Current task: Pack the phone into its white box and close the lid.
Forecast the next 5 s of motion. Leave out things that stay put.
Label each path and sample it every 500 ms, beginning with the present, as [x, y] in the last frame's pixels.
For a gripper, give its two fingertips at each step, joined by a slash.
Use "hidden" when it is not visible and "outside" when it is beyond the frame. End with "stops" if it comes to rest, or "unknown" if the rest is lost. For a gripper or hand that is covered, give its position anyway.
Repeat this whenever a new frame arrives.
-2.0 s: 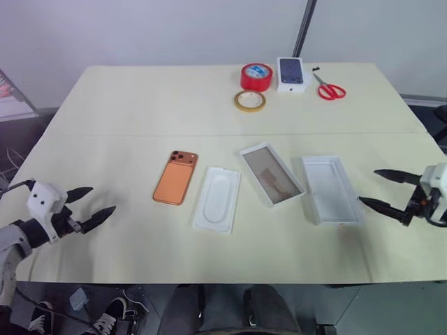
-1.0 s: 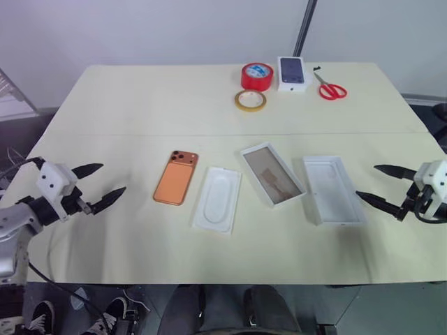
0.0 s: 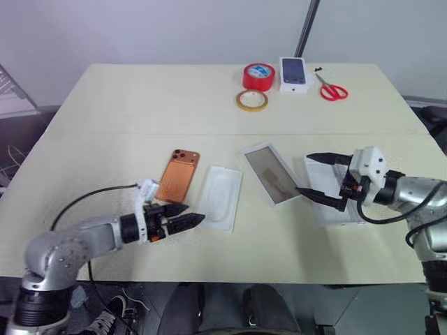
white moulded insert tray: [219, 200] [219, 200] [223, 200] [230, 207] [232, 207] [232, 208] [233, 206] [234, 196] [224, 186] [216, 173] [217, 142]
white box base with brown interior: [275, 176] [275, 176] [275, 176] [275, 176] [275, 176] [275, 176] [275, 176] [275, 176] [275, 176] [279, 173] [245, 175]
white box lid with orange phone picture: [335, 192] [335, 192] [335, 192] [335, 192] [335, 192] [335, 192] [335, 192] [335, 192] [335, 192] [325, 194] [286, 202]
left gripper: [189, 206]/[205, 216] [200, 197]/[218, 204] [204, 204]/[208, 201] [210, 202]/[213, 199] [220, 198]/[224, 195] [223, 198]/[230, 197] [225, 197]/[228, 196] [223, 187]/[225, 186] [212, 179]/[214, 178] [204, 167]/[205, 165] [202, 139]/[203, 137]
right gripper: [306, 156]/[295, 188] [306, 154]/[292, 186] [307, 154]/[293, 186] [307, 155]/[292, 186] [306, 151]/[291, 181] [307, 153]/[292, 183] [306, 155]/[290, 184] [301, 161]/[289, 190] [286, 188]/[287, 221] [272, 199]/[270, 204] [233, 198]/[230, 205]

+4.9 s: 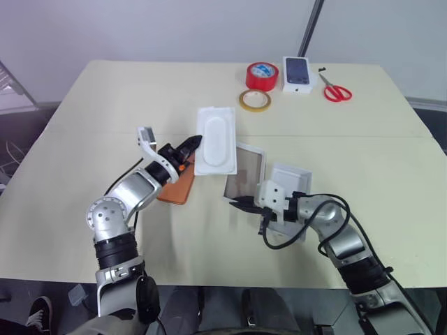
white moulded insert tray: [216, 141] [219, 147] [220, 149] [222, 150] [226, 158] [238, 168] [248, 176] [245, 175] [243, 175] [241, 175] [240, 177]
white box lid with orange phone picture: [286, 202] [287, 203] [285, 203] [296, 204] [311, 201] [318, 200] [317, 199] [315, 197] [313, 196] stops
left gripper: [201, 137]/[203, 136] [206, 143]/[207, 141] [206, 145]/[208, 144] [208, 146]/[210, 144] [213, 152]/[214, 151] [225, 161]/[227, 159] [232, 164]/[236, 164] [215, 166]/[223, 172] [198, 167]/[209, 179] [193, 166]/[206, 180] [193, 164]/[207, 178]
right gripper: [232, 199]/[229, 203] [237, 193]/[234, 213] [270, 194]/[268, 202] [294, 205]/[293, 207] [307, 195]/[307, 199] [293, 167]/[289, 179] [274, 158]/[268, 171] [257, 165]/[253, 173] [239, 172]/[239, 175] [232, 172]/[232, 177] [232, 170]/[232, 180]

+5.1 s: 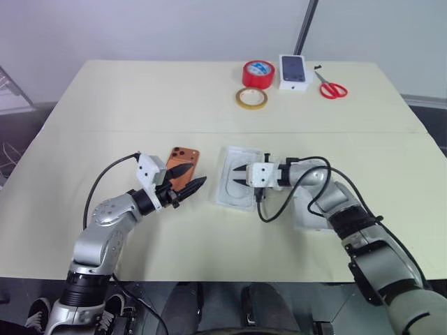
white moulded insert tray: [240, 177] [238, 177] [238, 177] [234, 175] [241, 184] [250, 189] stops
white box base with brown interior: [239, 179] [238, 178] [238, 178] [234, 177] [241, 185] [250, 189] stops
left gripper: [193, 164]/[207, 177] [194, 163]/[207, 176] [188, 164]/[202, 177] [189, 164]/[203, 177] [190, 165]/[204, 177] [190, 164]/[204, 176] [189, 163]/[203, 175] [188, 165]/[202, 177] [187, 165]/[201, 176] [178, 155]/[192, 163] [154, 161]/[157, 161]
right gripper: [233, 170]/[233, 180] [229, 174]/[229, 184] [229, 202]/[229, 214] [234, 205]/[234, 210] [243, 214]/[243, 218] [249, 205]/[248, 214] [244, 181]/[242, 198] [242, 192]/[242, 193] [245, 211]/[245, 212] [238, 168]/[238, 170] [195, 172]/[195, 174]

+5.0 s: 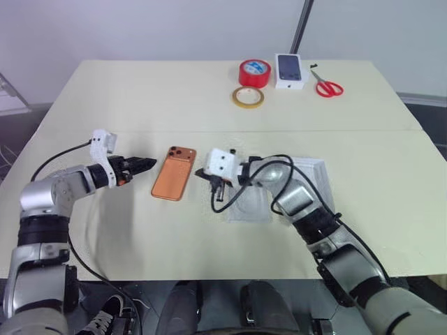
orange smartphone: [179, 176] [176, 174] [175, 172] [174, 171] [172, 173] [170, 168] [175, 169] [180, 168] [183, 167] [185, 157] [200, 144]
white moulded insert tray: [251, 190] [251, 190] [251, 190] [251, 190] [251, 190] [251, 190] [251, 190] [251, 190] [250, 187] [239, 175] [228, 169]
white box base with brown interior: [251, 190] [251, 190] [251, 190] [251, 190] [251, 190] [251, 190] [251, 190] [251, 190] [250, 188] [239, 176] [228, 170]
left gripper: [154, 161]/[157, 161] [165, 174]/[171, 172] [168, 174]/[176, 172] [177, 176]/[184, 175] [176, 180]/[180, 179] [175, 177]/[177, 176] [181, 177]/[183, 176] [186, 177]/[188, 175] [188, 176]/[190, 175] [190, 165]/[192, 164] [206, 154]/[208, 152]
right gripper: [195, 172]/[195, 174] [189, 176]/[189, 178] [189, 176]/[189, 178] [188, 177]/[188, 179] [187, 179]/[187, 181] [187, 179]/[184, 186] [233, 194]/[232, 225] [255, 212]/[255, 228] [251, 213]/[251, 226] [239, 203]/[238, 207] [245, 187]/[242, 200]

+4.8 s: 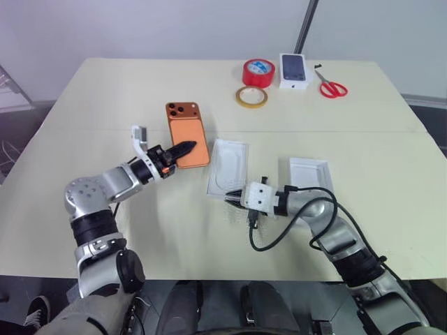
orange smartphone: [187, 135] [219, 158] [226, 163] [227, 165] [227, 167] [230, 171] [268, 185] [286, 189] [279, 188] stops
white moulded insert tray: [228, 168] [228, 170] [228, 170] [228, 170] [228, 170] [231, 171] [268, 185] [286, 189] [279, 188] stops
white box base with brown interior: [228, 170] [228, 170] [228, 170] [228, 170] [228, 170] [231, 172] [268, 186] [286, 190] [279, 189] stops
white box lid with orange phone picture: [312, 195] [312, 195] [312, 195] [312, 195] [312, 195] [314, 195] [341, 200] [356, 201] stops
left gripper: [195, 144]/[197, 142] [223, 168]/[226, 167] [234, 163]/[239, 161] [224, 166]/[228, 163] [215, 168]/[217, 166] [211, 172]/[212, 170] [248, 187]/[249, 185] [265, 188]/[267, 186] [257, 185]/[259, 183] [254, 188]/[256, 186] [251, 192]/[253, 190]
right gripper: [226, 194]/[224, 200] [275, 177]/[268, 202] [277, 175]/[268, 199] [269, 173]/[263, 189] [260, 171]/[257, 179] [254, 172]/[254, 174] [287, 186]/[287, 188] [305, 193]/[305, 196] [297, 195]/[297, 197] [296, 192]/[296, 195] [295, 190]/[295, 192]

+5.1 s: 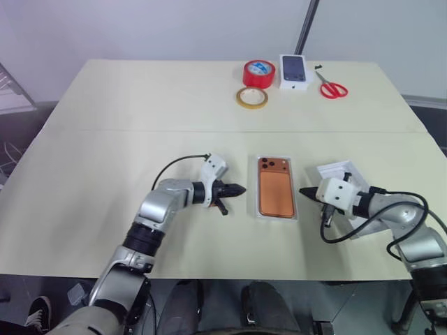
white box lid with orange phone picture: [354, 200] [365, 197] [365, 196] [366, 196] [368, 197] [362, 191] [330, 175] [286, 173] [247, 179] [253, 177] [270, 178]
left gripper: [245, 190]/[247, 190] [217, 163]/[232, 184] [202, 168]/[212, 198] [208, 172]/[215, 207] [210, 174]/[217, 211] [210, 171]/[219, 207] [210, 166]/[219, 199] [209, 161]/[219, 186] [214, 167]/[220, 179] [237, 179]/[238, 180] [263, 174]/[265, 176]
right gripper: [299, 189]/[299, 191] [331, 170]/[318, 187] [359, 179]/[335, 199] [353, 193]/[329, 204] [345, 200]/[330, 204] [336, 193]/[332, 195] [313, 176]/[310, 176] [276, 173]/[274, 172] [244, 177]/[242, 174] [250, 169]/[247, 167] [284, 167]/[281, 165]

